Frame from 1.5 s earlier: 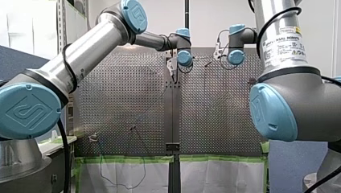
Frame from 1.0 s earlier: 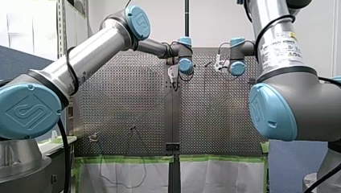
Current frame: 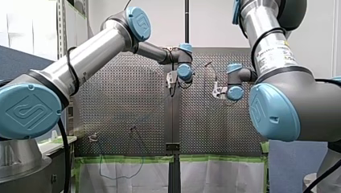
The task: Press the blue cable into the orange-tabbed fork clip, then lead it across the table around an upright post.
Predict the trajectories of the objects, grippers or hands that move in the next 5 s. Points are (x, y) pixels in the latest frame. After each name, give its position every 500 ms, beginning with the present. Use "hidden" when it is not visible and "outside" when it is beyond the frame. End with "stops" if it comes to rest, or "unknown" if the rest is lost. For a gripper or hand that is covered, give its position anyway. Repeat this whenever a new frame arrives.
blue cable: (149, 116) (152, 113) (155, 110) (157, 108) (160, 106) (163, 106) (164, 105) (165, 104) stops
robot's left gripper: (189, 79) (188, 79) (188, 79) (188, 79) (187, 80) (187, 82) (188, 81) (189, 81) (191, 79) (191, 72) (188, 67)
robot's right gripper: (228, 93) (229, 109) (232, 121) (236, 129) (243, 135) (247, 143) (248, 147) stops

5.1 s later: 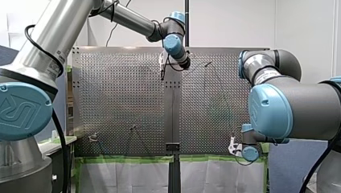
robot's left gripper: (187, 64) (188, 47) (198, 50) (198, 40) (196, 46) (192, 48) (189, 49) (192, 48) stops

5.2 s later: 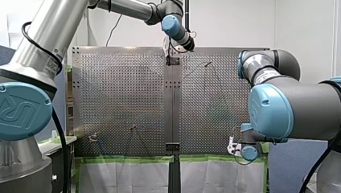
robot's left gripper: (192, 46) (190, 34) (184, 23) (181, 28) (177, 40) (167, 51) (163, 63) (159, 77) (158, 95) (156, 116) (160, 107)

